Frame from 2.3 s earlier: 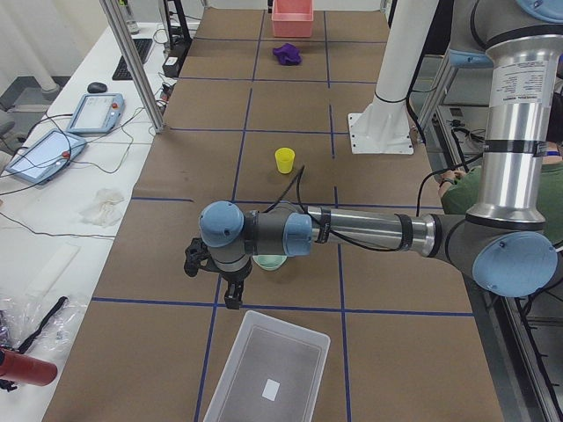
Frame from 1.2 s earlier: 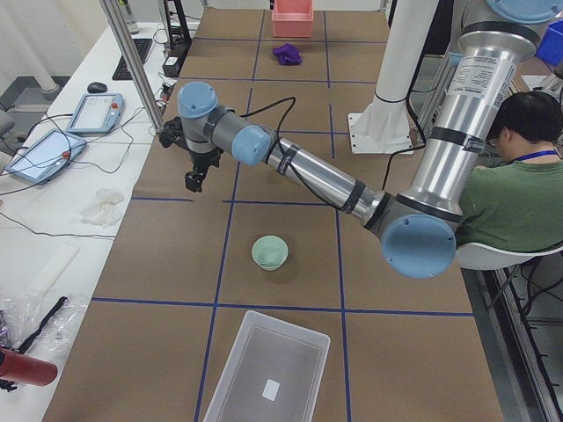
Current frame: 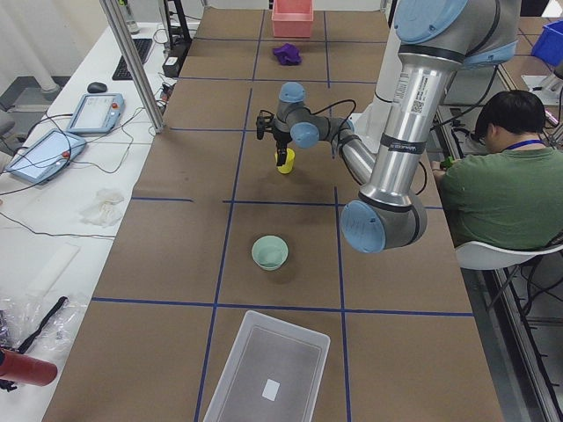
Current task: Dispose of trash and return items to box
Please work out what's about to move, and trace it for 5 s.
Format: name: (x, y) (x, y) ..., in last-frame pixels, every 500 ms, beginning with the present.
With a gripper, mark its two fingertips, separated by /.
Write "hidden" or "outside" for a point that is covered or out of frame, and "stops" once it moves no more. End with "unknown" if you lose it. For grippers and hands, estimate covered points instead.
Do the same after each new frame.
yellow cup: (285, 160) (286, 160) (287, 160) (268, 161) (243, 163) (212, 201) (201, 256) (225, 287) (249, 318) (274, 348) (274, 347)
purple cloth: (287, 55) (287, 55) (287, 55) (287, 55) (287, 55) (287, 55) (287, 55) (284, 44) (280, 33) (277, 22) (275, 13)
robot's left gripper: (278, 166)/(278, 149) (287, 172)/(287, 156) (288, 167)/(288, 164) (271, 150)/(271, 149) (237, 164)/(237, 164) (207, 207)/(208, 206) (192, 263)/(192, 263) (192, 321)/(193, 320) (244, 361)/(244, 360) (269, 361)/(269, 359) (272, 350)/(272, 348)
robot's right gripper: (271, 11)/(272, 5) (270, 11)/(271, 5) (270, 11)/(271, 5) (270, 16)/(272, 11) (274, 35)/(276, 29) (286, 48)/(286, 41) (290, 53)/(289, 46) (288, 48)/(287, 47) (284, 28)/(284, 28) (279, 9)/(280, 9) outside

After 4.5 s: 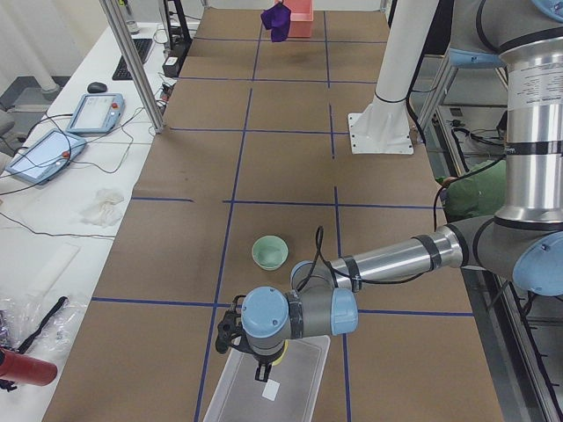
purple cloth: (277, 21) (274, 13) (273, 8) (273, 6) (275, 4) (278, 1) (283, 0) (286, 3) (285, 9) (285, 16) (285, 16)
robot's left gripper: (269, 360)/(269, 359) (272, 349)/(272, 348) (264, 350)/(270, 333) (232, 323)/(252, 296) (219, 275)/(237, 249) (240, 271)/(253, 246) (258, 278)/(267, 255) (264, 280)/(270, 263) (268, 268)/(268, 267) (279, 246)/(280, 246) (276, 230)/(276, 230)
robot's right gripper: (279, 9)/(279, 9) outside outside outside outside outside outside outside outside outside outside

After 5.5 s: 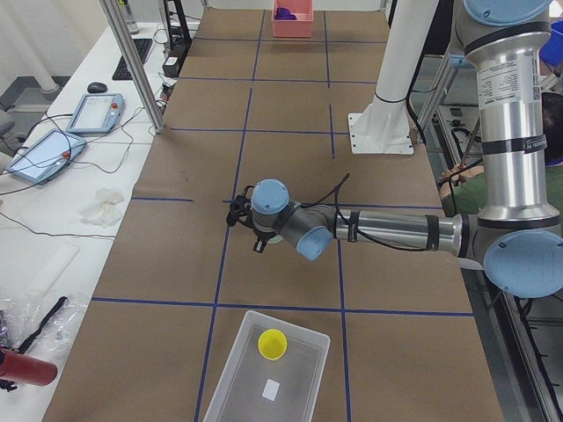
pale green bowl: (271, 229) (264, 295) (257, 358) (261, 376) (264, 395) (265, 402) stops
robot's left gripper: (264, 241)/(264, 241) (244, 305)/(245, 303) (246, 379)/(246, 378) (253, 409)/(253, 407) outside/(254, 400) (227, 412)/(238, 369) (200, 359)/(218, 324) (220, 318)/(235, 287) (235, 317)/(246, 285) (241, 318)/(251, 286) (243, 321)/(253, 289)
robot's right gripper: outside outside (279, 4)/outside (279, 5)/outside (279, 4)/outside (278, 3)/outside (279, 3)/outside (279, 5)/outside (281, 7)/(282, 1) stops

